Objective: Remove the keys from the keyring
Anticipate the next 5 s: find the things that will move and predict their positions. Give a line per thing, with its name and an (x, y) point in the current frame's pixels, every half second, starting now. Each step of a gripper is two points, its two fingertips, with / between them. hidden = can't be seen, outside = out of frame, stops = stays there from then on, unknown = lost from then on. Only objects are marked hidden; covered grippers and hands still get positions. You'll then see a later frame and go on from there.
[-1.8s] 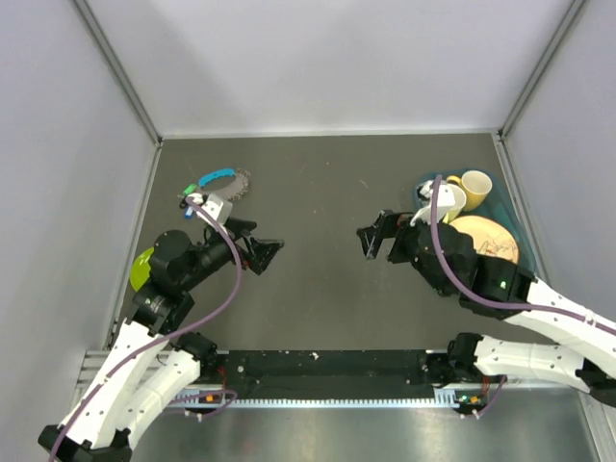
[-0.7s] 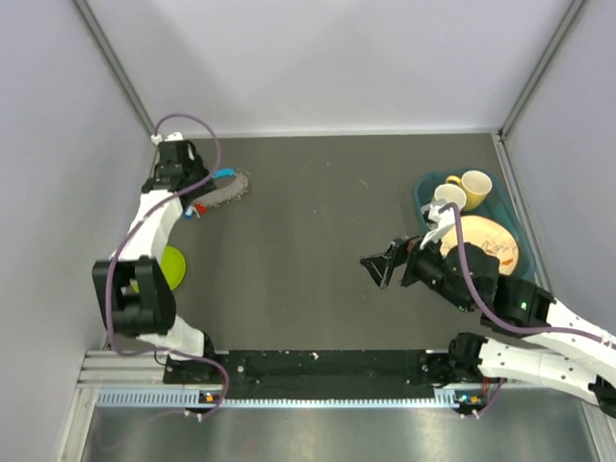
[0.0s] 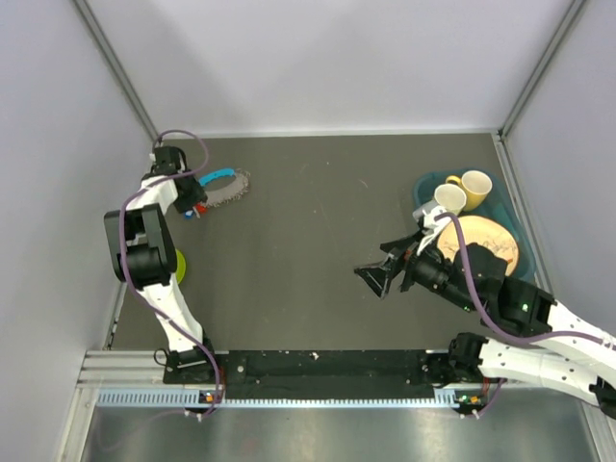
metal keyring with blue handle and coloured keys: (221, 187) (221, 187) (224, 187) (230, 192) (253, 215) (284, 230) (293, 236) (294, 240) (294, 239) (294, 238) (296, 234)
robot's left gripper: (193, 208)/(204, 202) (195, 205)/(204, 200) (195, 203)/(202, 200) (205, 205)/(205, 205) (230, 227)/(230, 227) (264, 241)/(264, 241) (273, 248)/(273, 248) (277, 253)/(277, 253) (279, 257)/(279, 257) (276, 259)/(281, 253) (263, 233)/(278, 230)
robot's right gripper: (354, 267)/(380, 246) (349, 269)/(374, 247) (350, 265)/(377, 243) (358, 260)/(386, 243) (347, 243)/(378, 241) (327, 232)/(358, 237) (311, 239)/(338, 247) (301, 236)/(323, 244) (306, 231)/(312, 233) (312, 231)/(312, 231) (320, 229)/(320, 229)

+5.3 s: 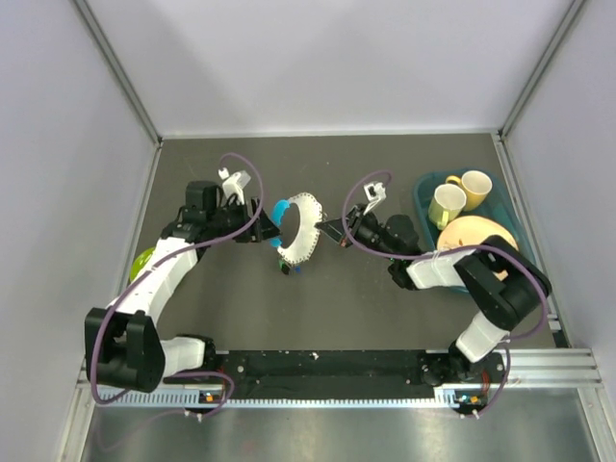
metal keyring with blue handle and coloured keys: (297, 231) (296, 228) (300, 222) (304, 213) (309, 200) stops
robot's left gripper: (268, 233)/(282, 233) (280, 236)/(282, 236) (284, 231)/(284, 231) (294, 220)/(294, 220) (299, 213)/(299, 213) stops
robot's right gripper: (317, 223)/(318, 223) (317, 218)/(317, 218) (323, 220)/(329, 215) (328, 254)/(341, 236) (324, 260)/(337, 241) (320, 245)/(326, 237) (320, 245)/(330, 232) (328, 247)/(340, 235) (328, 250)/(339, 237) (333, 253)/(345, 239) (330, 256)/(342, 241)

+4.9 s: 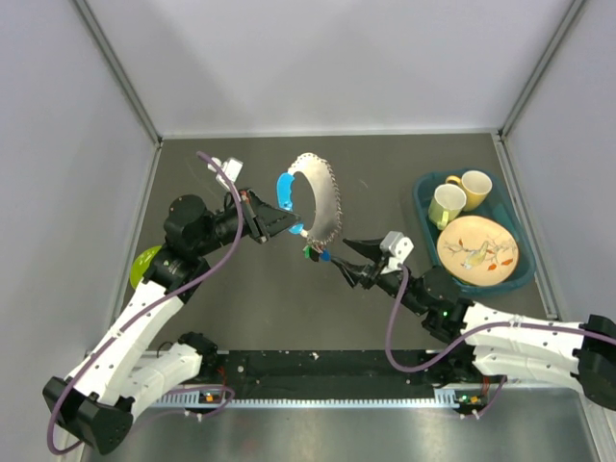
metal keyring with blue handle and coloured keys: (312, 201) (312, 199) (313, 198) (314, 199) (309, 201) (312, 209) (308, 213) (313, 232) (331, 261) (337, 279) (335, 288)
robot's left gripper: (301, 216)/(301, 216) (302, 214)/(302, 214) (303, 214)/(303, 214) (303, 215)/(303, 215) (300, 214)/(300, 214) (300, 222)/(300, 222) (295, 227)/(298, 228) (266, 226)/(280, 227) (279, 232)/(290, 242) (309, 251)/(311, 262) (325, 262)/(324, 277)
robot's right gripper: (331, 255)/(343, 240) (324, 259)/(334, 245) (322, 253)/(330, 243) (317, 246)/(327, 233) (326, 245)/(326, 245) (332, 253)/(332, 252) (338, 245)/(338, 245) (340, 231)/(340, 231) (337, 244)/(337, 244) (337, 254)/(337, 254) (337, 259)/(337, 259)

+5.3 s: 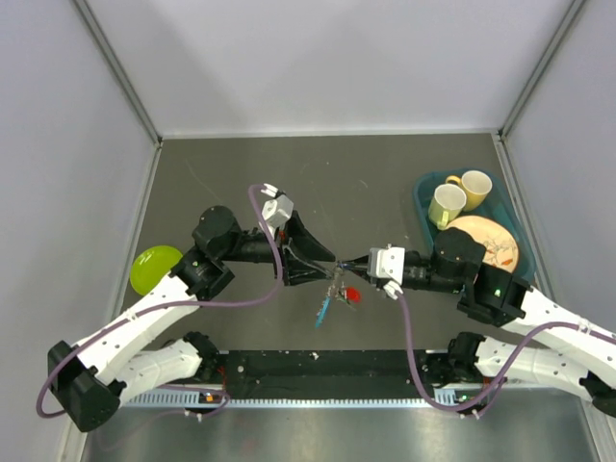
metal keyring with blue handle and coloured keys: (334, 294) (331, 289) (336, 287) (350, 282) (354, 279) (353, 280) (355, 280) (348, 283) (349, 283) (358, 276) (358, 281)
robot's left gripper: (335, 259)/(334, 274) (339, 263)/(337, 278) (340, 268)/(337, 283) (340, 271)/(337, 287) (340, 266)/(339, 282) (340, 252)/(342, 270) (341, 246)/(344, 265) (346, 247)/(350, 265) (346, 248)/(350, 263) (351, 250)/(354, 258) (355, 262)/(355, 262)
robot's right gripper: (338, 263)/(338, 262) (340, 263)/(340, 263) (342, 258)/(342, 258) (352, 254)/(352, 254) (359, 248)/(359, 247) (355, 248)/(355, 248) (355, 248)/(355, 248) (353, 247)/(353, 247) (354, 247)/(354, 246) (357, 247)/(357, 247) (358, 251)/(358, 251)

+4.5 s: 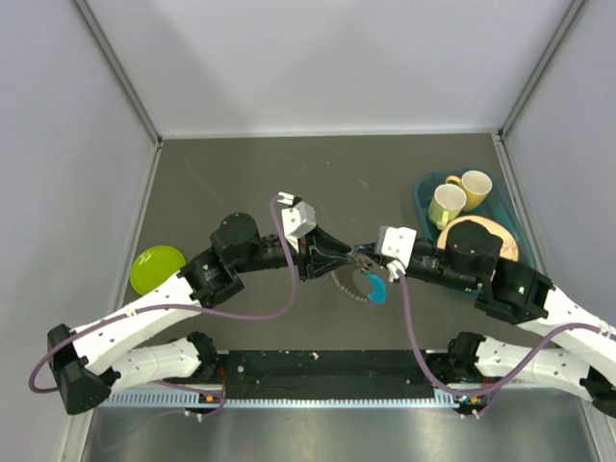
metal keyring with blue handle and coloured keys: (358, 276) (358, 281) (359, 286) (357, 293) (355, 291) (359, 292) (353, 293) (354, 296) (360, 294) (357, 287) (353, 285)
robot's left gripper: (351, 250)/(353, 259) (355, 262)/(355, 262) (356, 269)/(356, 269) (355, 263)/(357, 273) (351, 255)/(353, 267) (351, 256)/(353, 270) (356, 265)/(357, 275) (359, 271)/(359, 271) (360, 269)/(360, 269) (359, 266)/(359, 266) (355, 266)/(355, 266)
robot's right gripper: (357, 247)/(357, 247) (358, 251)/(358, 251) (363, 261)/(363, 261) (363, 263)/(363, 262) (362, 262)/(362, 262) (360, 262)/(360, 262) (360, 263)/(360, 263) (360, 263)/(360, 262) (358, 257)/(358, 257) (361, 251)/(361, 251) (362, 250)/(362, 249)

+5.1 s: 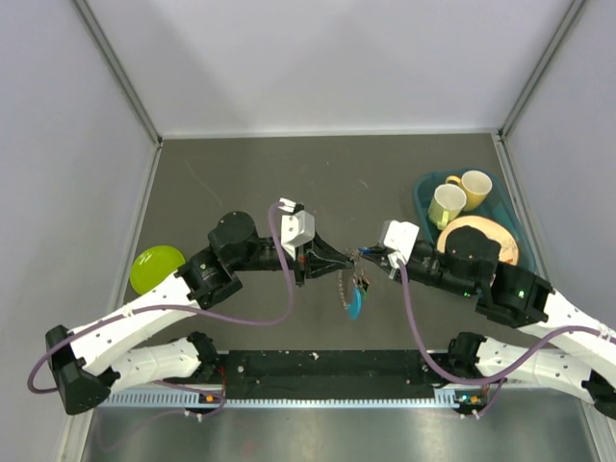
metal keyring with blue handle and coloured keys: (352, 285) (352, 283) (352, 281) (351, 284) (360, 293) (358, 290) (356, 289) (350, 287) (357, 288) (357, 296) (348, 304)
robot's left gripper: (354, 265)/(354, 265) (353, 261)/(353, 261) (353, 255)/(353, 255) (355, 262)/(355, 262) (358, 270)/(358, 270) (358, 270)/(358, 270) (359, 268)/(359, 268) (359, 266)/(359, 266) (359, 266)/(359, 267) (352, 260)/(353, 278) (358, 271)/(359, 282)
robot's right gripper: (362, 250)/(362, 250) (360, 257)/(360, 257) (363, 261)/(363, 261) (370, 267)/(375, 252) (364, 262)/(367, 254) (362, 268)/(365, 259) (362, 272)/(363, 265) (360, 270)/(361, 264) (360, 268)/(360, 268) (369, 276)/(369, 276) (360, 279)/(360, 279)

